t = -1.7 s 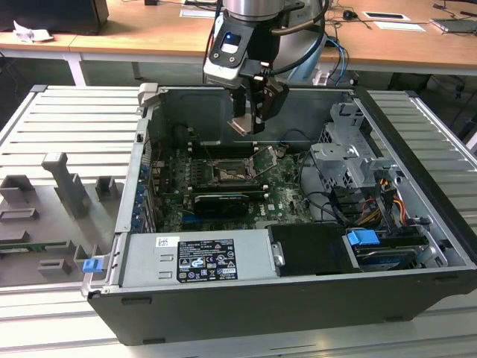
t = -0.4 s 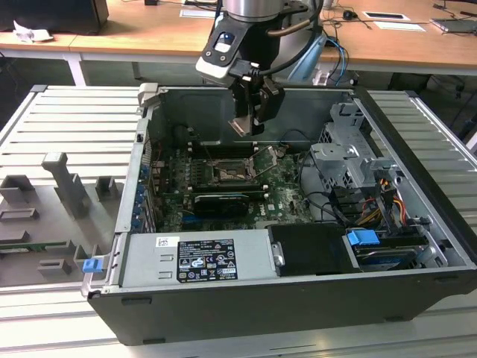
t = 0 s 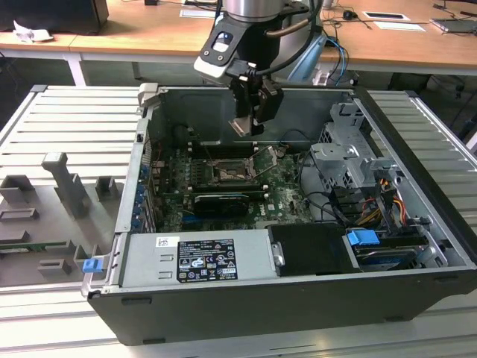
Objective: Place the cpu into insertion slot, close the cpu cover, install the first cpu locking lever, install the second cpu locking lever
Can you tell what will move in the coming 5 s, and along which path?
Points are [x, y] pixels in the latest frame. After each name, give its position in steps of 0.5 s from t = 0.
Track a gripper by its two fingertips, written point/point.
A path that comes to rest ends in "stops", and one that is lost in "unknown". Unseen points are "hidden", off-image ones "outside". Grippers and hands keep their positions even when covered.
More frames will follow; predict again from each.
square silver CPU chip: [244, 125] [244, 126] [244, 128] [244, 129] [244, 130] [244, 131] [244, 132] [243, 133] [243, 134] [243, 137] [242, 139]
gripper: [255, 137]/[243, 122] [254, 138]/[243, 123] [254, 139]/[243, 124] [254, 140]/[243, 125] [254, 141]/[243, 126] [254, 142]/[243, 127] [254, 143]/[243, 128] [253, 144]/[243, 129] [253, 146]/[244, 130] [252, 149]/[245, 132] [252, 151]/[244, 135]

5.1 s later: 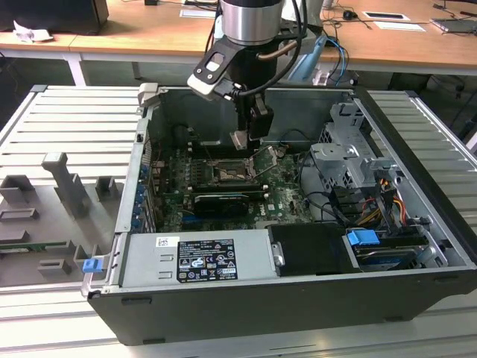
square silver CPU chip: [242, 139] [242, 142] [242, 144] [242, 146] [241, 147] [241, 149] [241, 150] [241, 151] [241, 153] stops
gripper: [252, 151]/[244, 135] [251, 154]/[244, 137] [251, 155]/[244, 139] [251, 157]/[244, 141] [251, 159]/[244, 143] [251, 160]/[243, 144] [250, 161]/[243, 145] [250, 163]/[243, 147] [250, 165]/[243, 148] stops

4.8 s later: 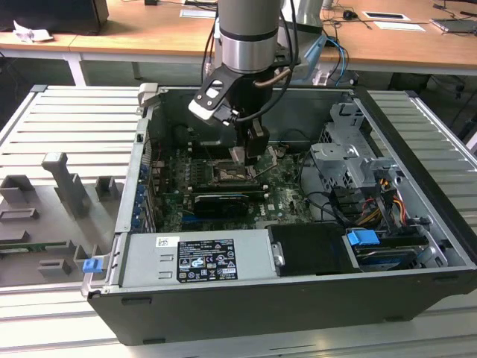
square silver CPU chip: [241, 155] [241, 156] [241, 158] [240, 159] [240, 160] [239, 161] [238, 161] [237, 161] [236, 162] stops
gripper: [250, 167]/[243, 151] [249, 168]/[243, 152] [249, 169]/[242, 153] [248, 170]/[242, 154] [247, 171]/[243, 155] [246, 173]/[243, 156] [243, 173]/[241, 157] [242, 173]/[239, 157] [240, 173]/[237, 157] stops

